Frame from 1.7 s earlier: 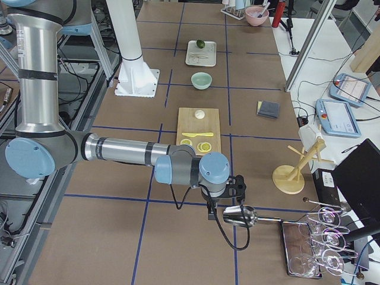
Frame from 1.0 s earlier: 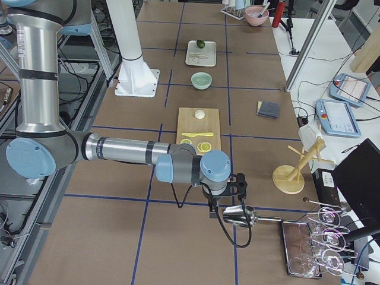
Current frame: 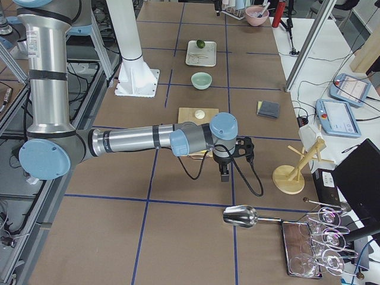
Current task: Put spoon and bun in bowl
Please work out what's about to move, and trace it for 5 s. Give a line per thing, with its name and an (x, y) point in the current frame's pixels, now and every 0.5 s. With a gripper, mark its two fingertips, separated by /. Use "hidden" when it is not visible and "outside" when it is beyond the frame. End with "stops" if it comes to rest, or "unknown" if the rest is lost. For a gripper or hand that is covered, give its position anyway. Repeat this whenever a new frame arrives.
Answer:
white spoon: (199, 56) (199, 56) (199, 56) (199, 56) (199, 56) (199, 56) (199, 56) (200, 56) (204, 56) (207, 56) (210, 59)
robot's left gripper: (220, 13)/(218, 17) (214, 34)/(213, 39) (207, 47)/(207, 52) (205, 52)/(205, 58) (205, 54)/(205, 57) (205, 54)/(205, 57) (204, 55)/(203, 58) (203, 55)/(203, 56) (203, 52)/(203, 53) (210, 55)/(211, 56) (215, 61)/(215, 61)
robot's right gripper: (222, 157)/(224, 177) (224, 143)/(225, 162) (222, 138)/(223, 157) (222, 136)/(222, 154) (222, 134)/(223, 152) (222, 133)/(223, 151) (222, 133)/(222, 151) (221, 132)/(222, 150) (222, 122)/(222, 139) (221, 107)/(221, 121) (212, 103)/(212, 116)

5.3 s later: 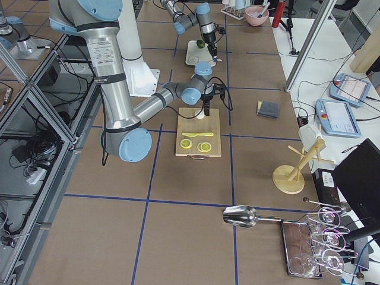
white spoon: (212, 61) (212, 62) (212, 64) (211, 66) (210, 69) (209, 72) (208, 75) (207, 78) stops
white bun: (199, 114) (199, 113) (198, 112) (198, 110) (201, 109) (203, 99) (205, 86) (207, 74) (204, 77) (199, 83) (199, 83)
robot's left gripper: (215, 61)/(216, 62) (215, 62)/(216, 62) (215, 62)/(216, 63) (214, 67)/(215, 68) (212, 72)/(213, 73) (209, 70)/(213, 72) (213, 57)/(215, 61) (225, 36)/(226, 43) (235, 17)/(233, 24) outside/(235, 8) outside
robot's right gripper: (207, 103)/(207, 115) (201, 107)/(201, 118) (198, 112)/(197, 114) (198, 109)/(197, 111) (201, 107)/(201, 108) (205, 101)/(205, 102) (209, 82)/(209, 83) (208, 72)/(208, 73) (203, 71)/(203, 72) (201, 66)/(202, 75) (202, 64)/(203, 75)

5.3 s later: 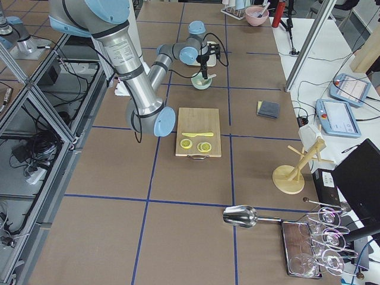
robot's right gripper: (205, 68)/(206, 79) (215, 83)/(217, 95) (223, 105)/(228, 118) (227, 139)/(234, 156) (223, 177)/(229, 198) (218, 188)/(221, 210) (220, 192)/(221, 215) (221, 191)/(221, 213) (222, 188)/(223, 210) stops

